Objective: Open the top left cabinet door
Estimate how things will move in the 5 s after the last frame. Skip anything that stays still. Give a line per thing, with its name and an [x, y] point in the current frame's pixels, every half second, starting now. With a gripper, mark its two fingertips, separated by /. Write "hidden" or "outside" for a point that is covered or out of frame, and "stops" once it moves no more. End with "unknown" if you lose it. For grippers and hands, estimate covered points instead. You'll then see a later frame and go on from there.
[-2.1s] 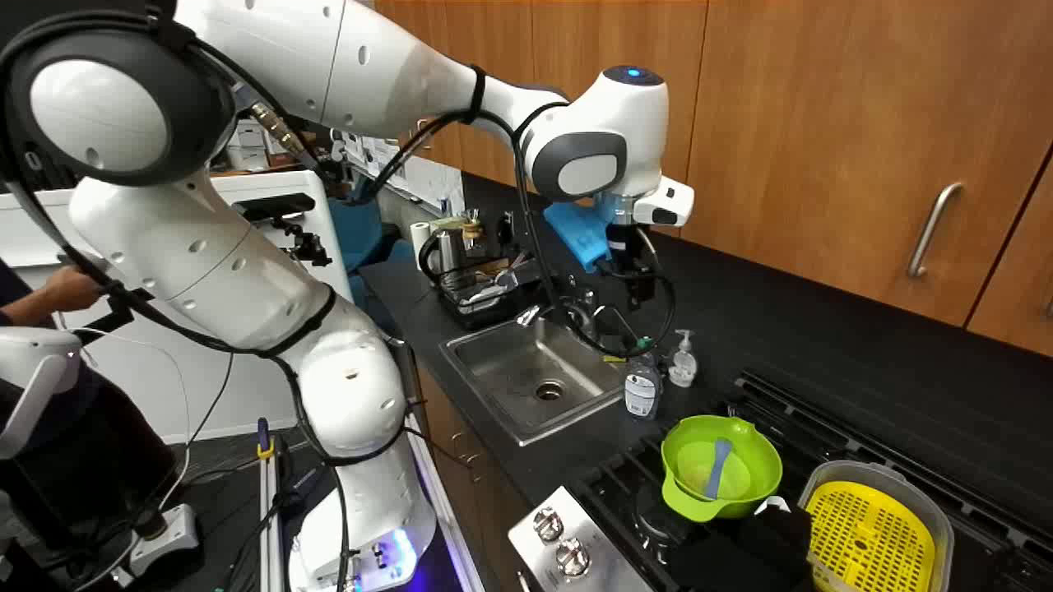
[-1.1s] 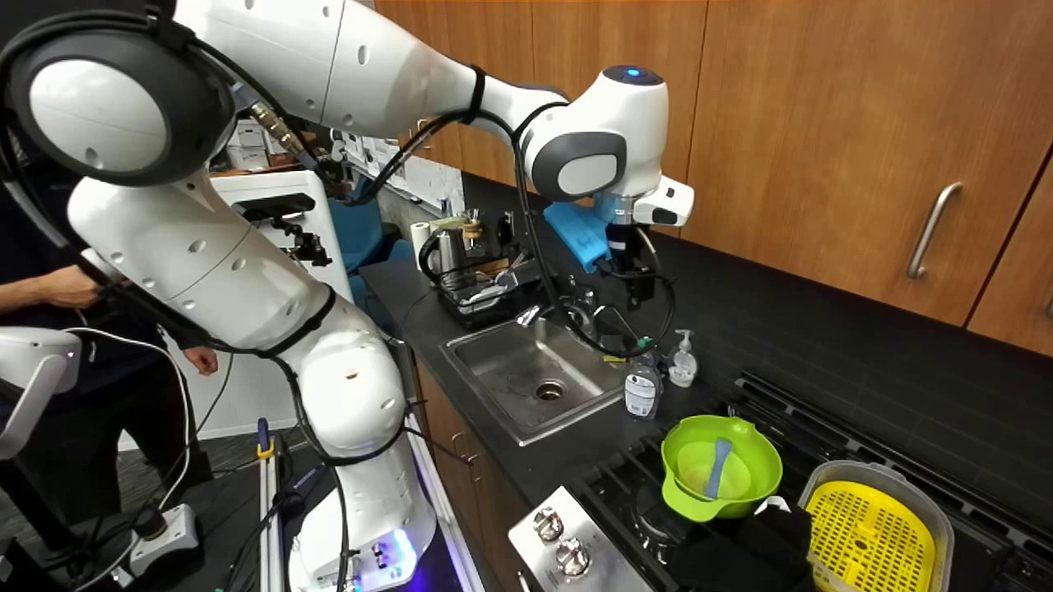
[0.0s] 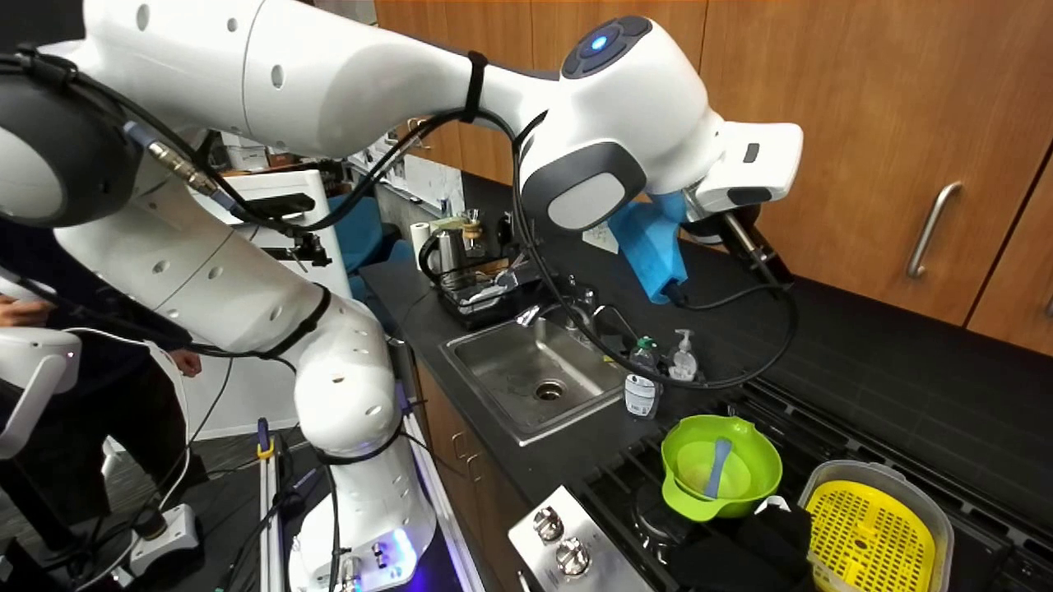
gripper: [784, 295]/[744, 251] [748, 338]/[702, 297] [783, 334]/[727, 292] [825, 276]/[762, 240] [890, 250]/[818, 214] [926, 263]/[849, 226] [953, 276]/[872, 237] [931, 265]/[851, 235] [935, 245]/[854, 219] [944, 255]/[864, 227] [934, 257]/[892, 242]

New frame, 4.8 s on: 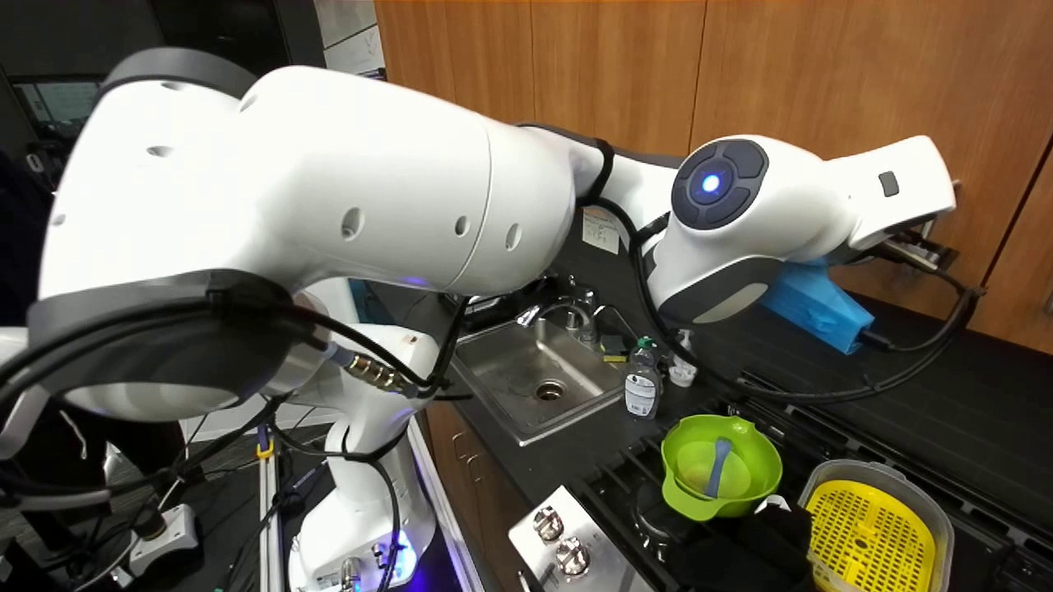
wooden cabinet door: [859, 141] [850, 143] [841, 145] [830, 147] [793, 152] [752, 155] [699, 154] [647, 148] [621, 140] [606, 135] [597, 132]
gripper: [935, 257]/[877, 236] [933, 257]/[920, 252] [916, 259]/[903, 255] [855, 273]/[843, 268] [798, 279]/[788, 273] [739, 280]/[731, 275] [662, 274]/[655, 270] [613, 268]/[597, 257] [557, 254]/[538, 235] [535, 244]/[523, 225] [520, 235]/[512, 218]

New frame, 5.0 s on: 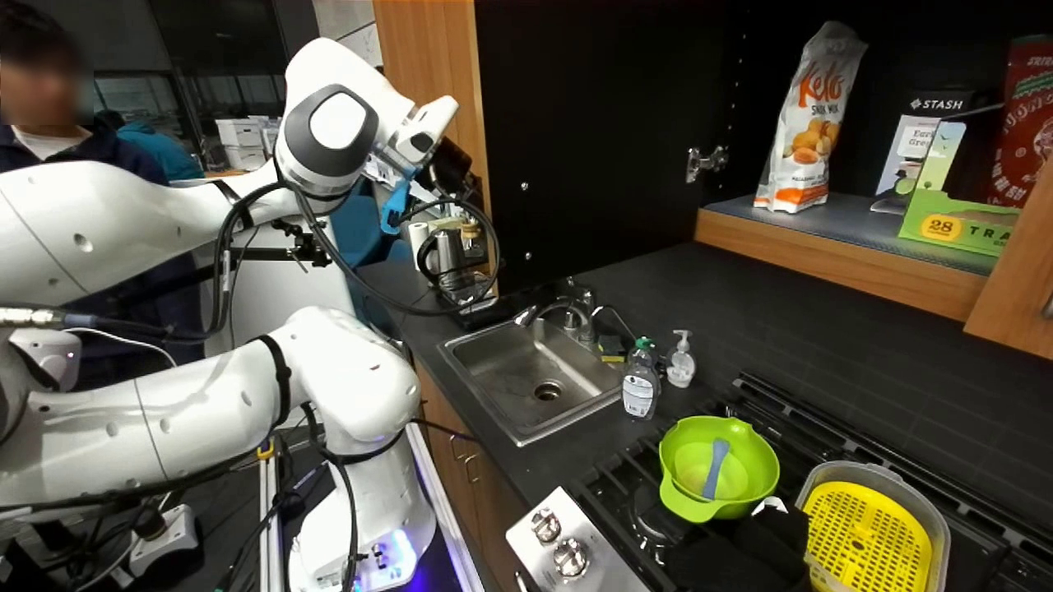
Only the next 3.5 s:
gripper: [520, 235]/[512, 218] [515, 231]/[507, 215] [493, 213]/[486, 200] [472, 199]/[470, 181] [458, 225]/[471, 195] [436, 260]/[466, 219] [410, 268]/[451, 212] [356, 235]/[398, 147]

